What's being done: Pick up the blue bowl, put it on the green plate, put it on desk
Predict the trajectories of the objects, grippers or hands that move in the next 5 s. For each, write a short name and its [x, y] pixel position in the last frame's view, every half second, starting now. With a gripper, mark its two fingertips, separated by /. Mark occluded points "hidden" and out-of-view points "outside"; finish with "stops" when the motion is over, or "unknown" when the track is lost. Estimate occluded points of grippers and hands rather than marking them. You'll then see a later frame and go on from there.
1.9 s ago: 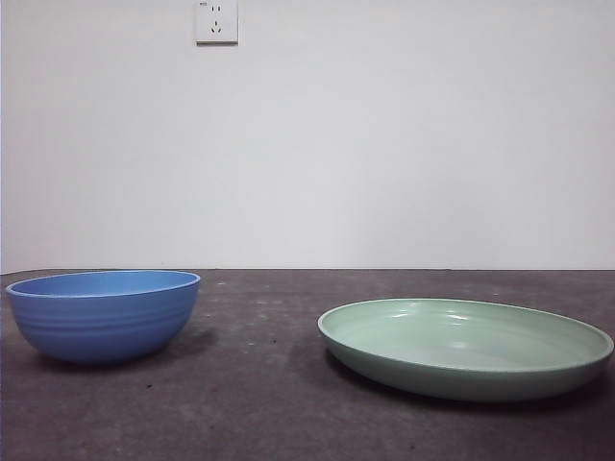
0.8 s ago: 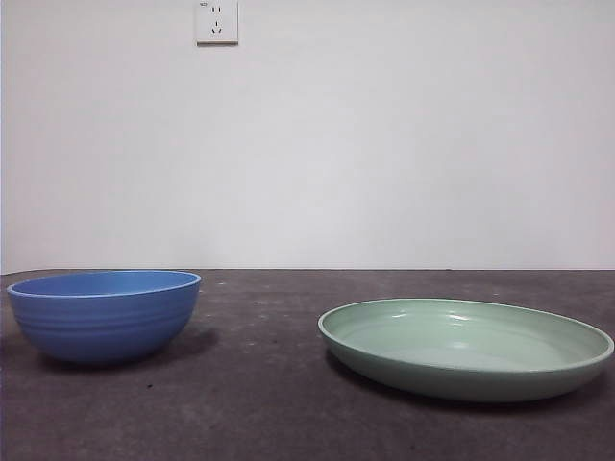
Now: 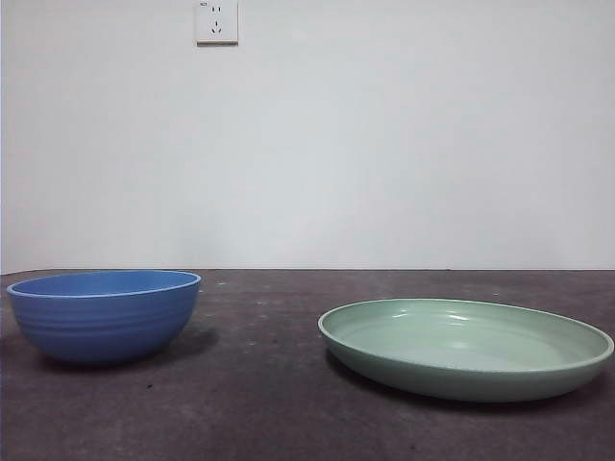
blue bowl: [104, 316] [104, 316] [104, 316] [104, 316] [104, 316] [104, 316] [104, 316] [114, 291] [242, 186] [388, 195] [451, 278]
left gripper: outside [55, 13]/[52, 14] [44, 33]/[38, 39] [73, 124]/[0, 165] [94, 234]/[0, 274] [100, 282]/[1, 321] [55, 312]/[30, 322] [55, 285]/[41, 291] [188, 183]/[178, 190] [329, 201]/[321, 208] [377, 273]/[368, 279]

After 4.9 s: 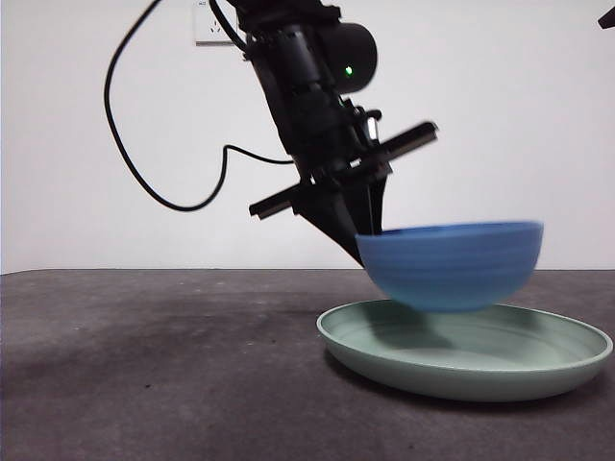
blue bowl: [450, 266] [454, 307] [453, 316] stops
left gripper: [377, 264]/[368, 270] [377, 297]/[367, 302] [421, 236]/[340, 261] [366, 41]/[270, 63] outside outside outside outside outside outside outside
right gripper: [599, 22]/[603, 28] [602, 27]/[606, 33] [603, 28]/[606, 34] [603, 28]/[606, 34] [603, 28]/[606, 34] [604, 31]/[609, 37] outside [569, 123]/[613, 144] [565, 227]/[613, 247] [554, 307]/[600, 321] [548, 336]/[576, 342]

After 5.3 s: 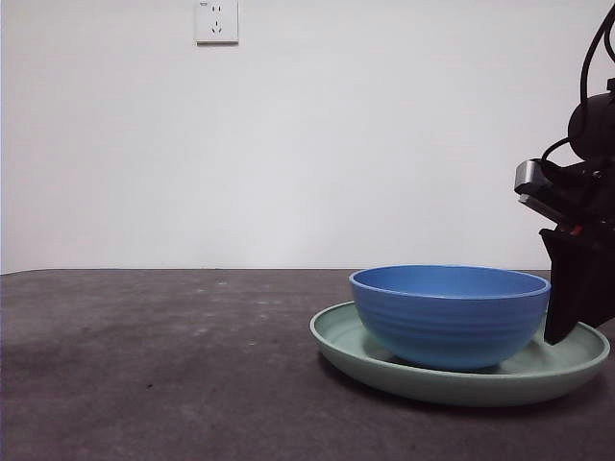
blue bowl: [450, 317] [364, 252] [267, 298] [273, 309] stops
green plate: [459, 352] [371, 283] [271, 332] [274, 340] stops
right gripper: [550, 342]/[562, 344] [462, 268]/[473, 270] [375, 316]/[386, 317] [376, 311]/[398, 317] [378, 239]/[426, 261] outside outside outside outside outside outside

